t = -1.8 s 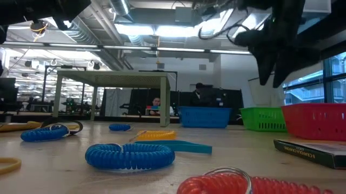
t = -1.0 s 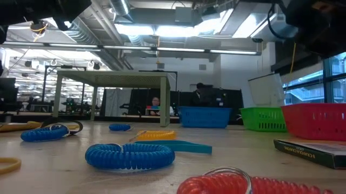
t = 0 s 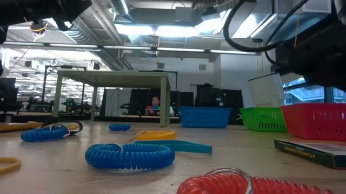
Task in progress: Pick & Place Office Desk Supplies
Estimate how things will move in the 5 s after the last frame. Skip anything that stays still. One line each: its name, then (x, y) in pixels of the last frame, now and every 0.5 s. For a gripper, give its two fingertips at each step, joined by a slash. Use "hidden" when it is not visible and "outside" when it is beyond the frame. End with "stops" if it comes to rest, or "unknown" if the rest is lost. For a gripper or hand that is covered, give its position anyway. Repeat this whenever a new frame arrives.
yellow crayon box: (320, 153) (328, 151) (317, 136) (235, 63) (213, 37) (214, 22) (266, 47) (330, 82) (331, 98) (332, 115) (333, 125)
robot's right gripper: outside outside outside (245, 41)/(245, 41) (226, 22)/(226, 22) (228, 5)/(228, 5) (288, 17)/(288, 18) outside outside outside (257, 30)/(260, 38)

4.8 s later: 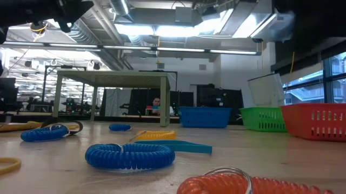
black rubber band: (63, 127) (63, 127) (63, 127) (63, 127) (63, 127) (66, 127) (89, 97) (116, 59) hidden hidden hidden
robot's left gripper: (94, 2)/outside (108, 12)/(108, 2) (122, 45)/(118, 31) (86, 93)/(74, 83) (62, 106)/(47, 98) (61, 132)/(44, 130) (61, 132)/(48, 132) (98, 88)/(98, 88) outside outside outside
robot's right gripper: (292, 51)/(297, 57) (237, 21)/(241, 27) (232, 26)/(237, 30) (231, 32)/(235, 34) (231, 32)/(236, 35) (231, 32)/(236, 35) (231, 31)/(236, 35) (229, 29)/(234, 33) (220, 16)/(225, 21) outside outside

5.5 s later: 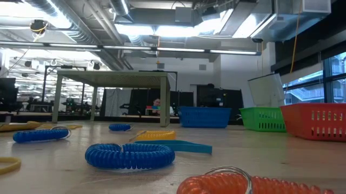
black rubber band: hidden hidden hidden (231, 49) (267, 96) hidden hidden hidden hidden hidden hidden
blue coil keychain: (121, 127) (121, 127) (121, 127) (121, 127) (121, 127) (121, 127) (121, 127) (121, 127) (121, 127) (126, 122) (152, 90)
robot's left gripper: outside outside outside outside outside outside (140, 60)/(141, 56) (118, 112)/(112, 114) (119, 137)/(115, 140) (124, 135)/(124, 135) (161, 89)/(161, 89)
robot's right gripper: outside outside outside (234, 59)/(234, 59) (262, 98)/(262, 97) (259, 99)/(266, 97) (253, 94)/(262, 93) (223, 69)/(230, 72) (220, 68)/(228, 71) (220, 68)/(228, 71) (218, 65)/(226, 68)

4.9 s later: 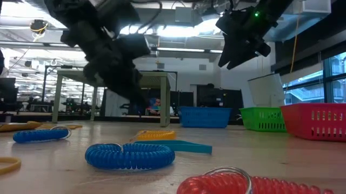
blue coil keychain: (145, 106) (180, 27) (182, 10) (182, 6) (183, 2) (184, 7) (189, 37) (197, 74) (200, 103) hidden hidden
robot's left gripper: (150, 106)/(149, 106) (182, 27)/(182, 27) (181, 8)/(180, 7) outside outside outside (182, 25)/(184, 17) (164, 46)/(171, 45) (164, 47)/(171, 46) (163, 49)/(169, 49) (127, 97)/(122, 97)
robot's right gripper: (219, 66)/(227, 69) (214, 57)/(223, 60) (193, 31)/(191, 35) outside outside outside (188, 38)/(188, 38) (195, 74)/(196, 75) (198, 103)/(199, 103) (195, 103)/(201, 104) (189, 82)/(195, 86)

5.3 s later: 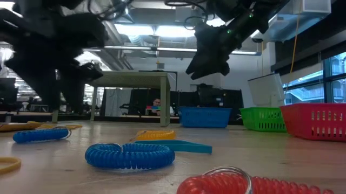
blue coil keychain: (42, 135) (38, 135) (36, 134) (74, 98) (128, 45) hidden hidden (169, 1) (175, 11) (190, 56) (198, 94)
robot's left gripper: (79, 113)/(59, 110) (68, 129)/(44, 131) (64, 144)/(49, 147) (90, 117)/(89, 117) outside outside outside outside outside (152, 29)/(159, 30) (154, 34)/(161, 34)
robot's right gripper: (187, 73)/(191, 78) (186, 72)/(190, 77) (186, 72)/(191, 77) (187, 62)/(191, 68) (185, 24)/(186, 34) outside outside outside (173, 1)/(174, 2) (190, 51)/(190, 51) (200, 98)/(200, 98)

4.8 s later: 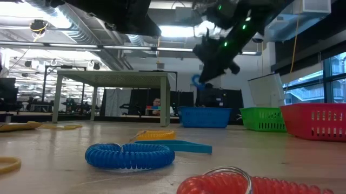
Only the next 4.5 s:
blue coil keychain: (198, 82) (198, 105) hidden hidden hidden hidden hidden hidden hidden hidden
robot's left gripper: (154, 34)/(161, 34) (154, 34)/(161, 34) (147, 42)/(149, 39) (10, 97)/outside outside outside (143, 43)/(143, 43) outside outside outside
robot's right gripper: (199, 82)/(200, 82) (199, 106)/(202, 106) (195, 105)/(203, 106) (187, 96)/(195, 98) (187, 96)/(194, 97) (187, 95)/(194, 97) (184, 57)/(190, 63) outside/(172, 7) outside outside

